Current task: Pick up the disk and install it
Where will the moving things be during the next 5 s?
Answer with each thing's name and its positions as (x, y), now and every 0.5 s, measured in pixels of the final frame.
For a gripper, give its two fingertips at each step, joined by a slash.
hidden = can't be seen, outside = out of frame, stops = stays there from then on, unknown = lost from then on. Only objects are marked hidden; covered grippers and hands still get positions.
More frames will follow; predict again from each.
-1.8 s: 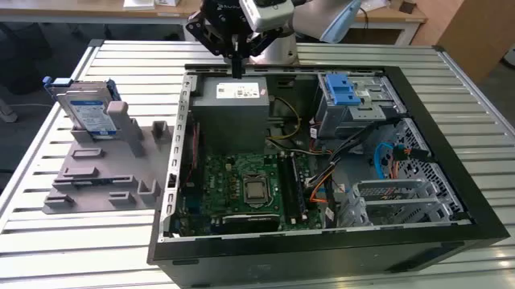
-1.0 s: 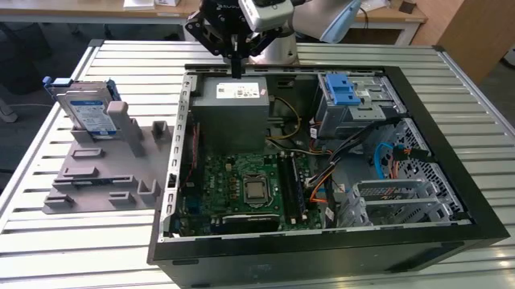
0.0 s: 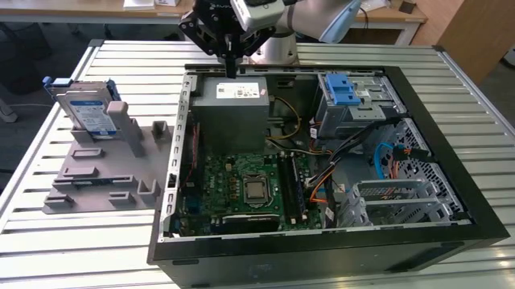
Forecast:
gripper: (231, 76)/(231, 76) (227, 75)/(227, 75) (224, 75)/(224, 75) (220, 75)/(220, 75) (216, 75)/(216, 74) (212, 74)/(212, 74) (208, 74)/(208, 74) (204, 74)/(203, 74) (200, 74)/(199, 74) (196, 73)/(195, 73) (192, 73)/(192, 73)

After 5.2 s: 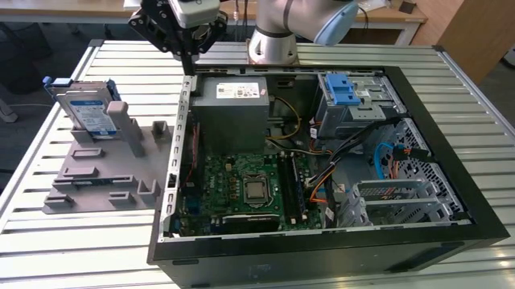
gripper: (191, 73)/(190, 73) (187, 73)/(187, 73) (184, 73)/(184, 73) (181, 73)/(180, 73) (178, 72)/(177, 72) (174, 72)/(174, 72) (171, 72)/(171, 72) (168, 72)/(168, 72) (165, 72)/(165, 72) (162, 72)/(161, 72) (158, 71)/(158, 71)

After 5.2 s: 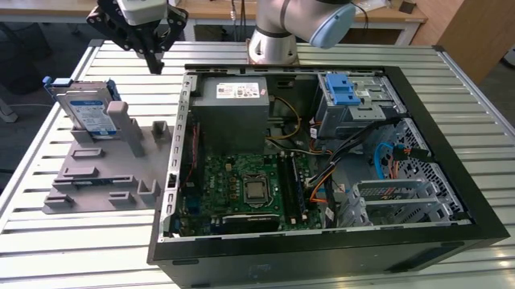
gripper: (157, 71)/(157, 71) (154, 71)/(153, 71) (151, 71)/(150, 71) (148, 71)/(147, 71) (144, 70)/(144, 70) (141, 70)/(141, 70) (138, 70)/(137, 70) (135, 70)/(134, 70) (131, 70)/(131, 70) (128, 69)/(128, 69) (125, 69)/(124, 69)

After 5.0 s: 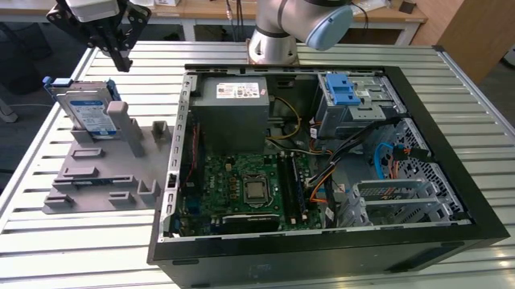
gripper: (125, 69)/(124, 69) (122, 69)/(121, 69) (119, 69)/(118, 69) (115, 68)/(115, 68) (109, 67)/(109, 67) (101, 66)/(101, 66) (94, 65)/(93, 65) (88, 65)/(88, 65) (82, 64)/(82, 64) (76, 63)/(75, 63) (68, 63)/(67, 63)

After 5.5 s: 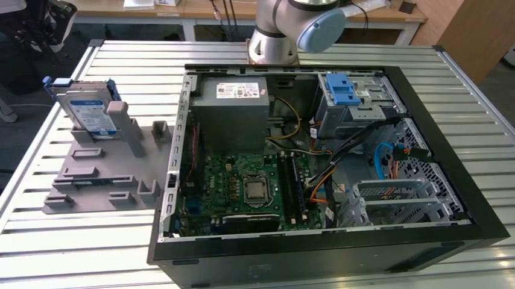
gripper: (59, 64)/(59, 64) (53, 64)/(52, 64) (48, 64)/(47, 64) stops

